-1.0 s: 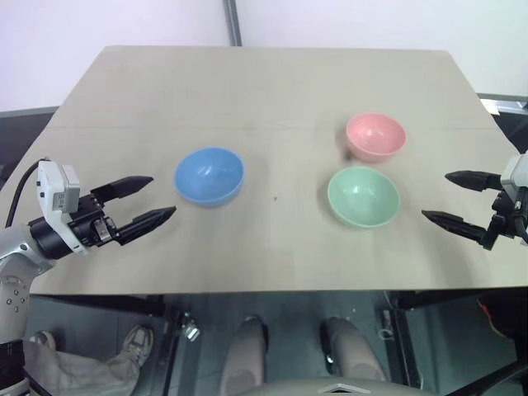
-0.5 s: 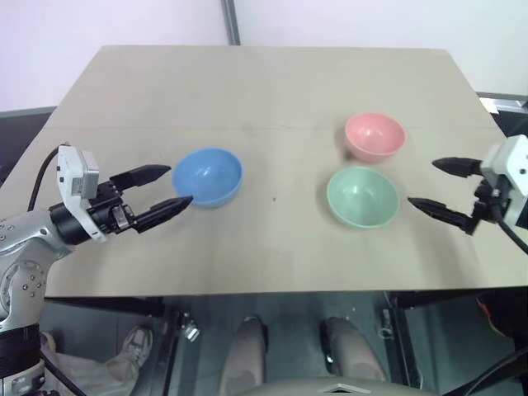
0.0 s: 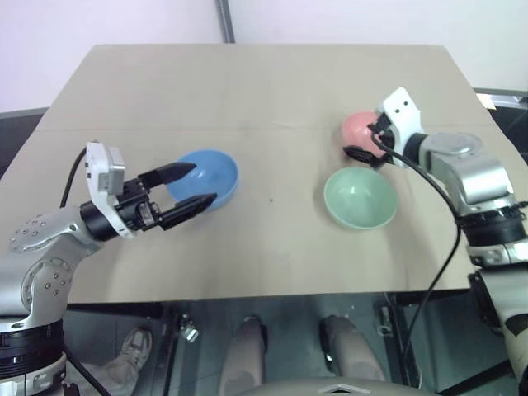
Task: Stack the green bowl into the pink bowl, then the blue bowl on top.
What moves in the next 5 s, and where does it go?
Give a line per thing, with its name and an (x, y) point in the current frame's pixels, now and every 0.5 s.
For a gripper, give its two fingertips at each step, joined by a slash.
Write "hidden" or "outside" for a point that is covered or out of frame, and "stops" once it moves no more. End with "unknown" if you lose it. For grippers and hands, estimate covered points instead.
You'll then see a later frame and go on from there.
pink bowl: (374, 137) (368, 127) (335, 133) (283, 178) (273, 190) stops
green bowl: (361, 197) (361, 197) (361, 197) (361, 197) (361, 197) (361, 197) (361, 197) (358, 189) (301, 166) (273, 187) (276, 186)
left gripper: (197, 165)/(218, 195) (197, 171)/(219, 200) (194, 175)/(217, 203) (191, 181)/(213, 208) (190, 184)/(211, 211) (190, 187)/(205, 219) (199, 201)/(192, 247) (202, 201)/(195, 247) (191, 196)/(198, 231) (178, 184)/(195, 216) (178, 179)/(196, 208)
right gripper: (367, 126)/(342, 148) (347, 131)/(336, 147) (320, 151)/(312, 159) (277, 200)/(270, 211) (266, 204)/(263, 219) (281, 177)/(277, 213) (337, 199)/(327, 230) (344, 206)/(337, 219) (289, 179)/(284, 197) (271, 169)/(268, 207) (300, 154)/(292, 198)

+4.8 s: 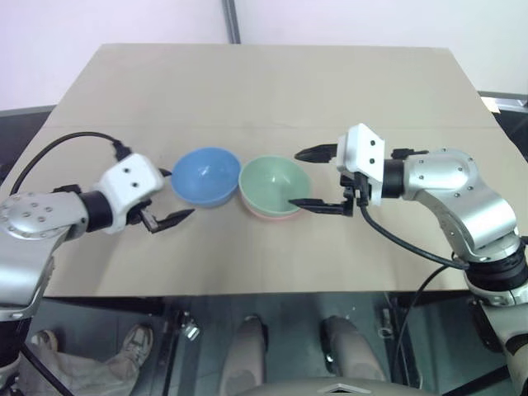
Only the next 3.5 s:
blue bowl: (205, 177) (200, 171) (204, 166) (207, 164) (207, 164) (205, 161) (245, 135) (275, 152)
left gripper: (172, 173)/(196, 210) (185, 188)/(196, 205) (207, 160)/(212, 173) (216, 140)/(224, 173) (210, 156)/(221, 197) (206, 174)/(214, 197) (241, 163)/(247, 172) (270, 158)/(272, 175)
right gripper: (295, 156)/(288, 200) (307, 151)/(297, 193) (316, 146)/(304, 188) (326, 144)/(313, 185) (330, 148)/(316, 191) (329, 153)/(316, 196) (340, 150)/(325, 191) (351, 151)/(334, 192)

